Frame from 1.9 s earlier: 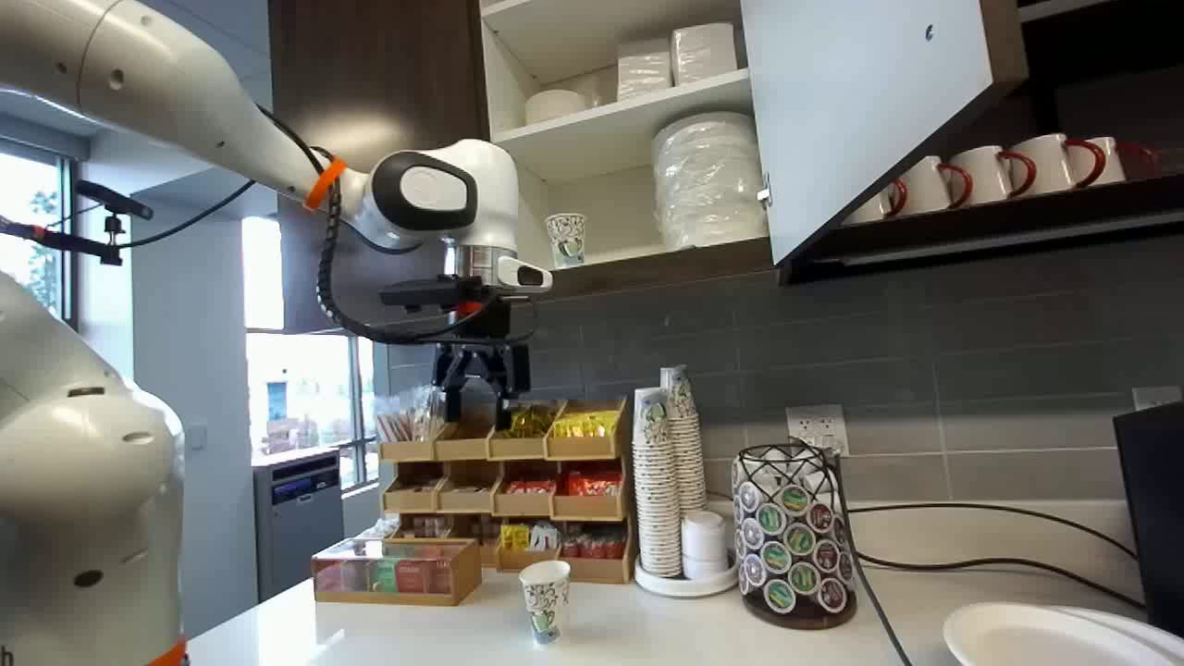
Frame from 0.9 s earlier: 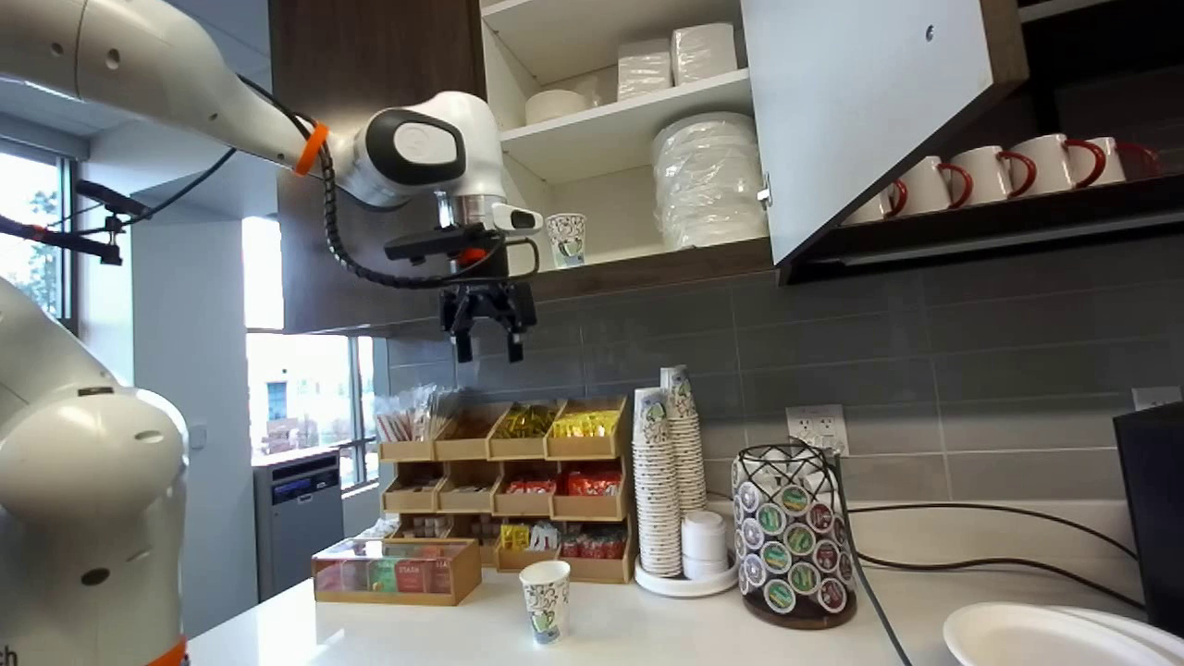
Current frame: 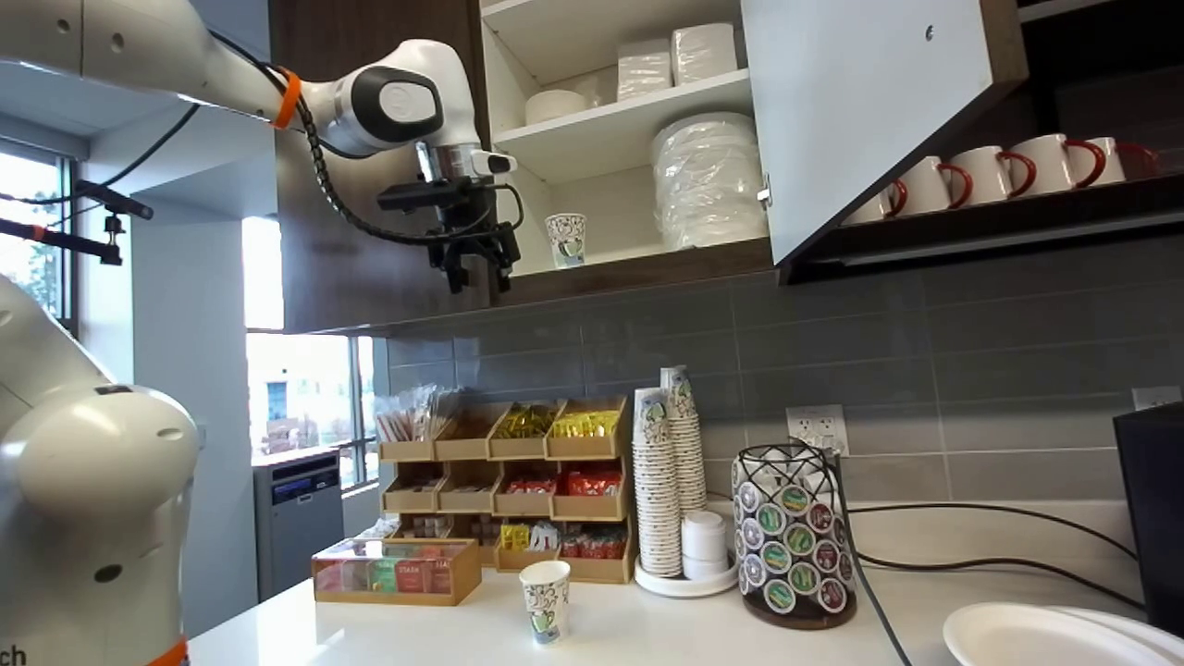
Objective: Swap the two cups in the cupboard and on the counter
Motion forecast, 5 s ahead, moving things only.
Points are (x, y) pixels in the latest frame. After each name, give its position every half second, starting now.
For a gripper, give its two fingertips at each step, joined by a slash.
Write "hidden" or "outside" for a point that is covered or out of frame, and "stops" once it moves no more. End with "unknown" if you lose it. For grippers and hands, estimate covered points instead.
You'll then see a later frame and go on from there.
gripper: (506, 292)/(461, 294) (518, 246)/(476, 253) (523, 223)/(483, 232) (530, 213)/(492, 222) (539, 202)/(506, 210) (561, 199)/(533, 204) (577, 205)/(553, 208) (586, 211)/(563, 214) (584, 225)/(568, 227) (582, 219)/(579, 220) (574, 197)/(573, 197)

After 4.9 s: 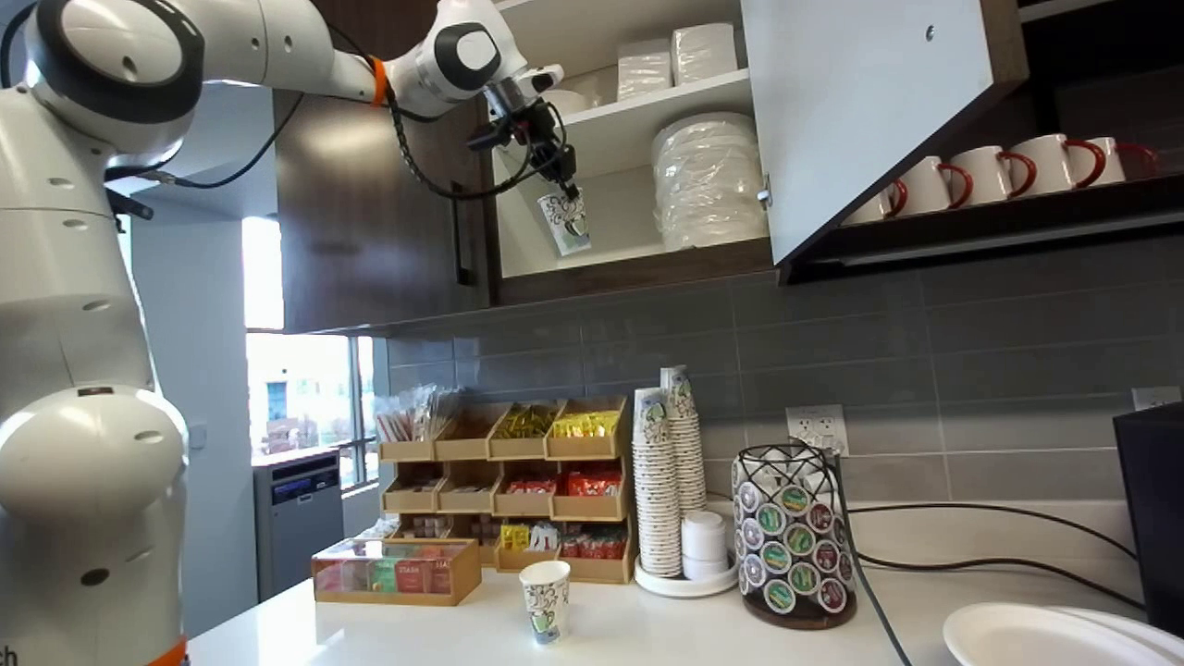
patterned paper cup: (564, 222) (547, 231) (531, 243) (526, 262) (536, 302) (553, 358) (570, 414) (590, 486) (611, 558) (635, 601) (655, 627)
gripper: (576, 197)/(575, 197) (567, 199)/(566, 199) (545, 221)/(544, 221) (544, 223)/(543, 223) (558, 302)/(557, 302) (592, 386)/(590, 385) (599, 413)/(597, 412) (607, 444)/(606, 443) (635, 535)/(633, 535) (659, 576)/(657, 575) (681, 600)/(679, 599)

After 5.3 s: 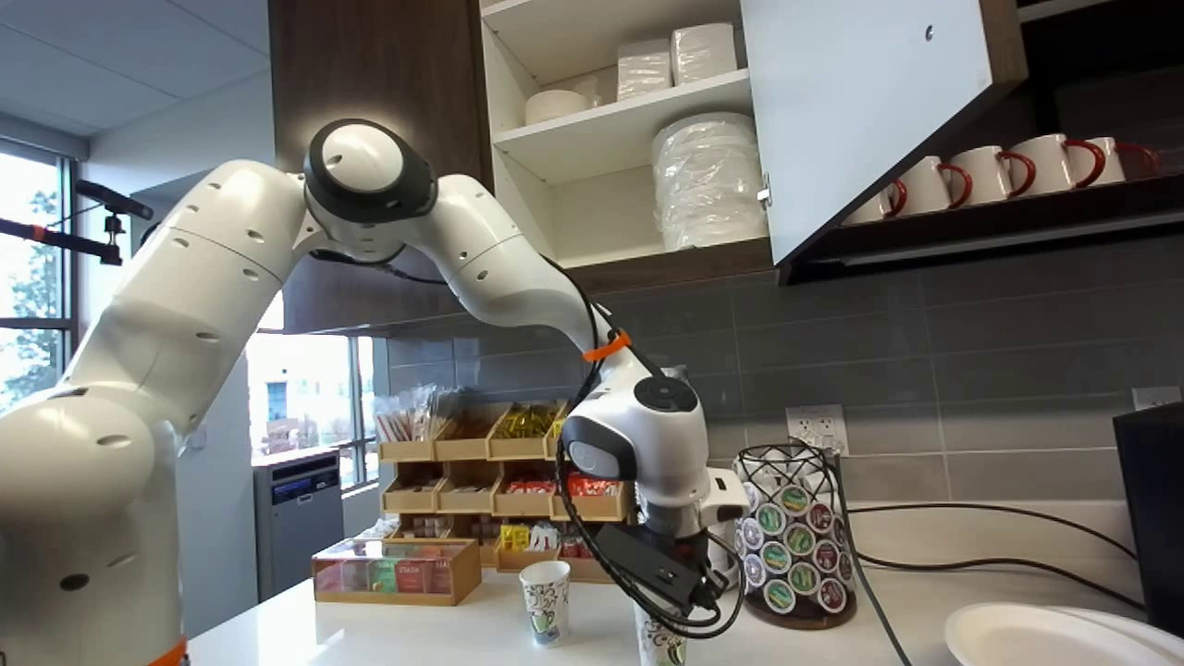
patterned paper cup: (546, 601) (546, 601) (546, 601) (546, 601) (546, 601) (546, 601) (546, 601) (546, 601) (546, 603) (553, 570) (563, 511)
gripper: (686, 611)/(684, 610) (695, 616)/(681, 607) (728, 588)/(681, 569) (687, 534)/(636, 521) (615, 555)/(567, 541) (586, 570)/(540, 554) (581, 588)/(536, 569) (583, 589)/(546, 572) (571, 598)/(559, 592) (578, 567)/(577, 566) (585, 511)/(584, 510)

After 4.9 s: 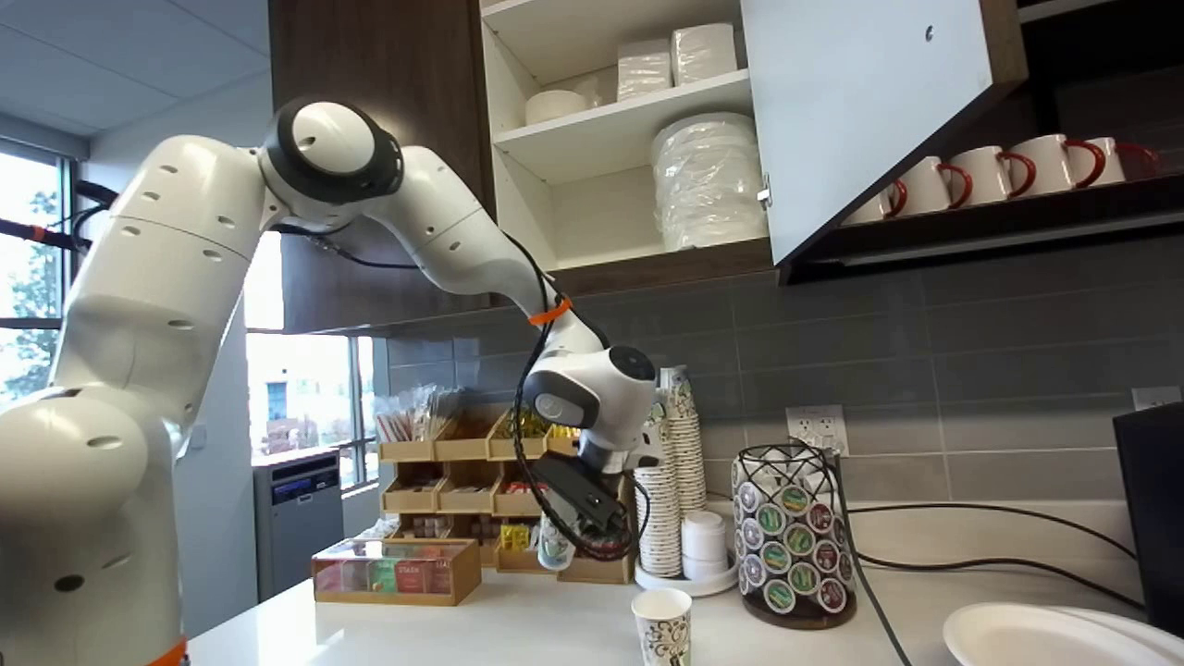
patterned paper cup: (561, 529) (569, 463) (559, 396) (554, 384) (535, 316) (516, 268) (507, 249) (506, 229) (515, 230) (524, 232) (536, 237)
gripper: (582, 528)/(580, 527) (590, 461)/(589, 460) (579, 388)/(577, 387) (576, 377)/(574, 377) (556, 305)/(554, 305) (534, 251)/(532, 251) (530, 239)/(528, 239) (526, 212)/(524, 212) (533, 208)/(532, 208) (545, 213)/(544, 213) (557, 220)/(555, 220)

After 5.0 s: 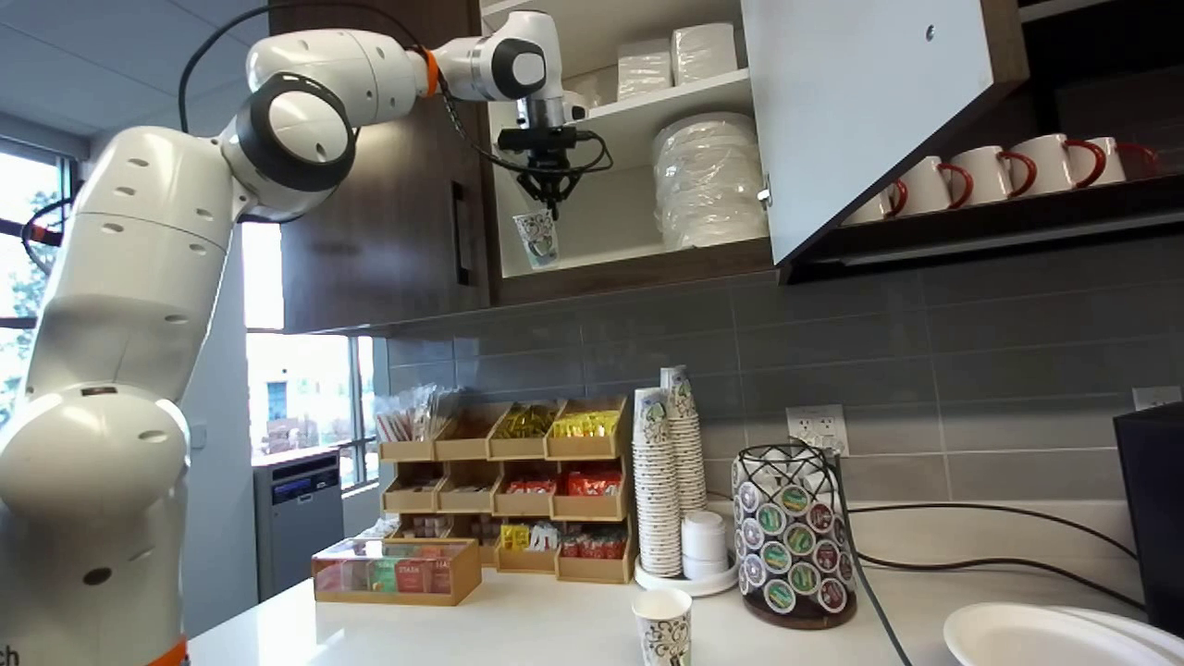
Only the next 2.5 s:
gripper: (557, 220)/(555, 220) (572, 219)/(552, 220) (583, 196)/(543, 199) (581, 156)/(538, 162) (562, 148)/(514, 154) (554, 151)/(505, 157)

